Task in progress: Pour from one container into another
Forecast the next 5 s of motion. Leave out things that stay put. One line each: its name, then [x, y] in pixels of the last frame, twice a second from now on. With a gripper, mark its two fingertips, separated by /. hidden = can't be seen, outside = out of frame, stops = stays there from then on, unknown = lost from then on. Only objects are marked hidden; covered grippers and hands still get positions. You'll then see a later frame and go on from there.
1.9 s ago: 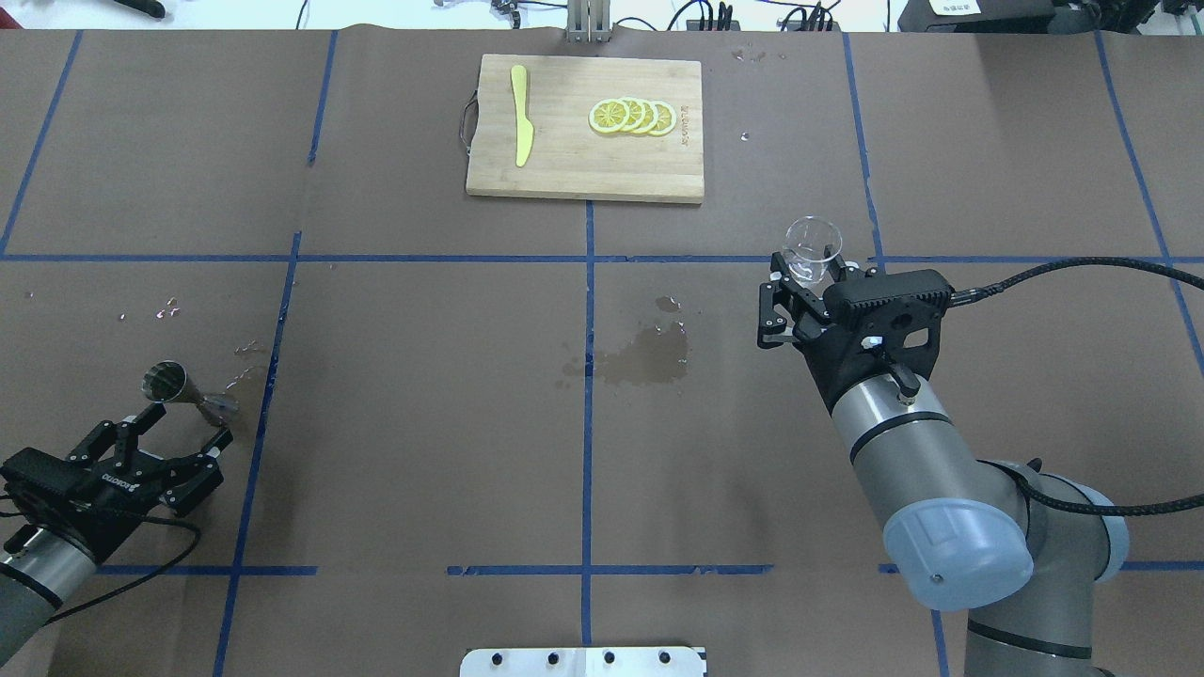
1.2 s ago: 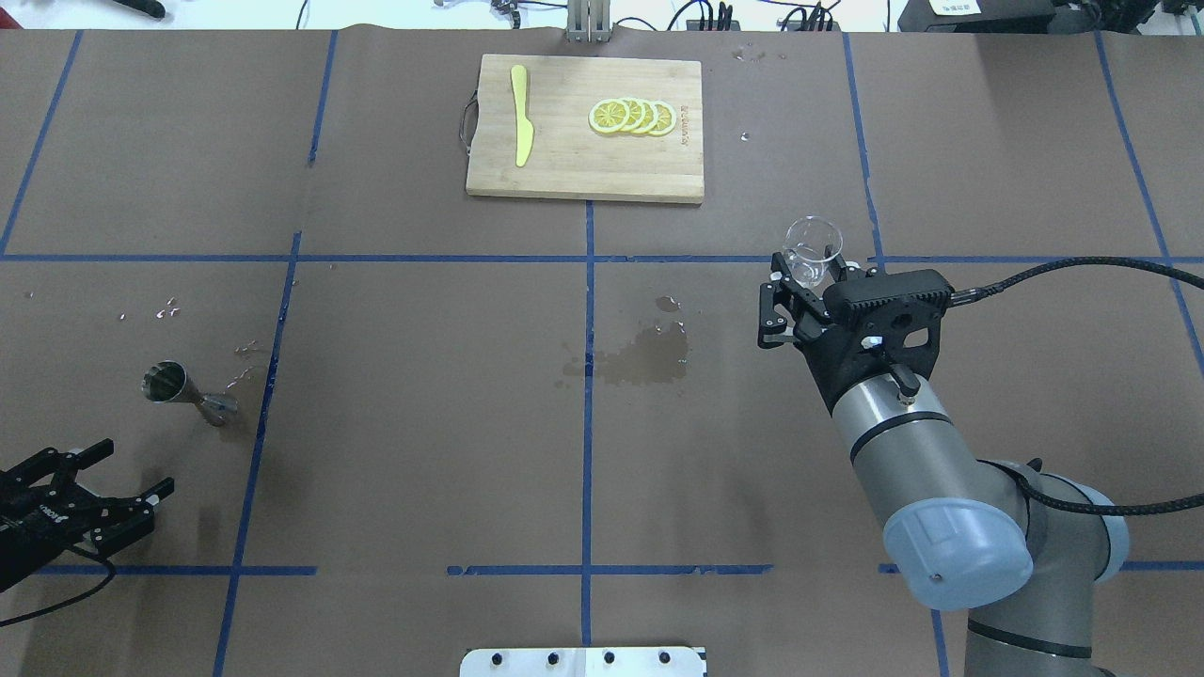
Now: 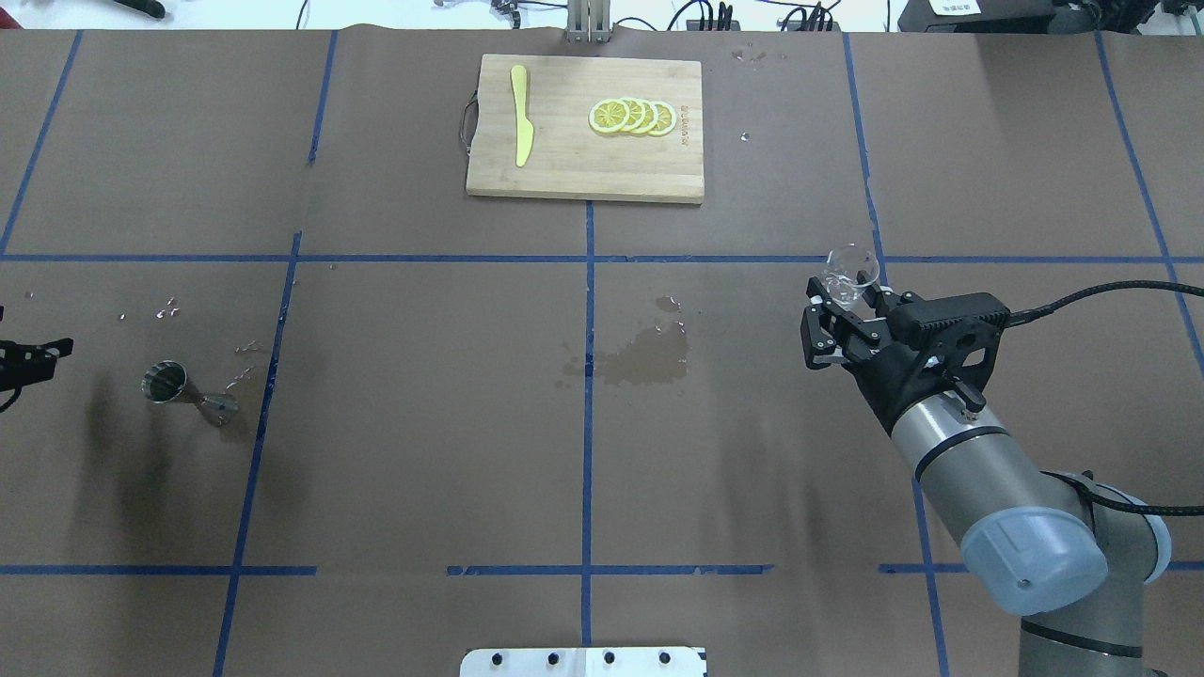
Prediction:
clear glass cup: [848, 276] [890, 299] [932, 322] [937, 351] [925, 373] [917, 383] [931, 379] [941, 384] [937, 388] stops
robot's left gripper: outside/[56, 371] outside/[11, 311] outside outside outside outside stops
robot's right gripper: [811, 290]/[853, 284] [848, 312]/[886, 307] [902, 330]/[937, 324] [902, 354]/[936, 348] [889, 378]/[923, 371] [891, 382]/[926, 375] [899, 383]/[933, 376] [909, 386]/[943, 379] [900, 391]/[950, 380] [886, 398]/[947, 384] [883, 400]/[945, 386]

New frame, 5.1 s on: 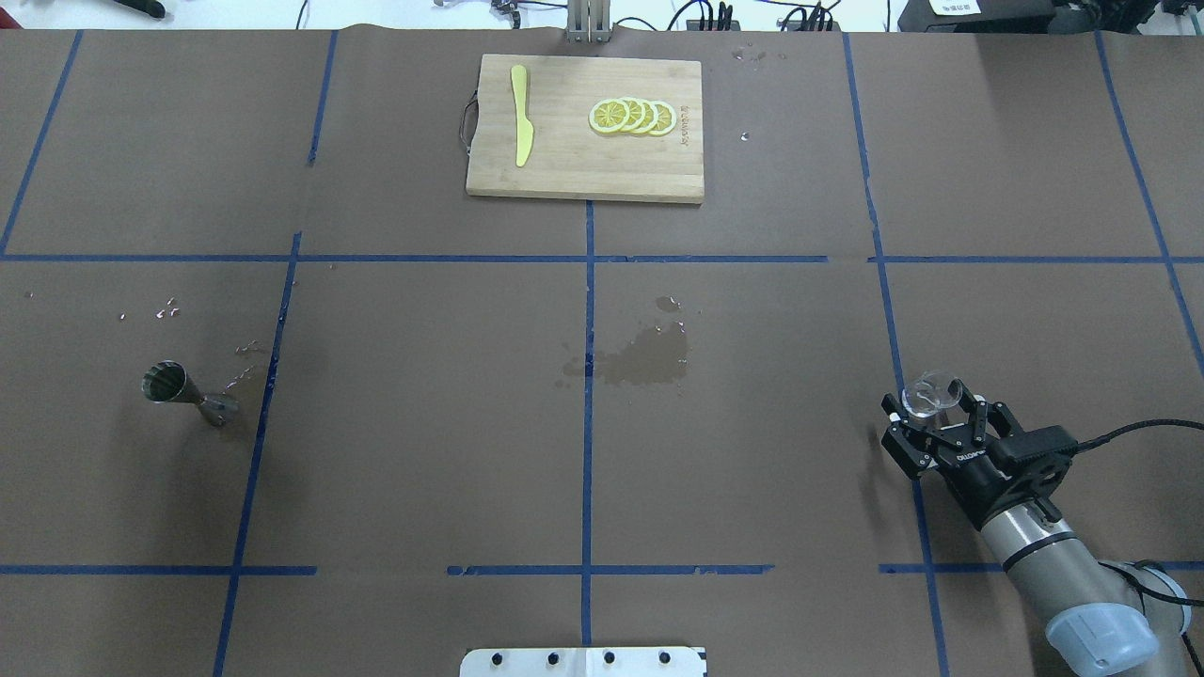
robot's right gripper: [886, 401]/[948, 387] [904, 421]/[964, 403] [978, 453]/[1032, 430] [1074, 415]/[1128, 398] [1168, 270]/outside outside outside outside outside outside outside

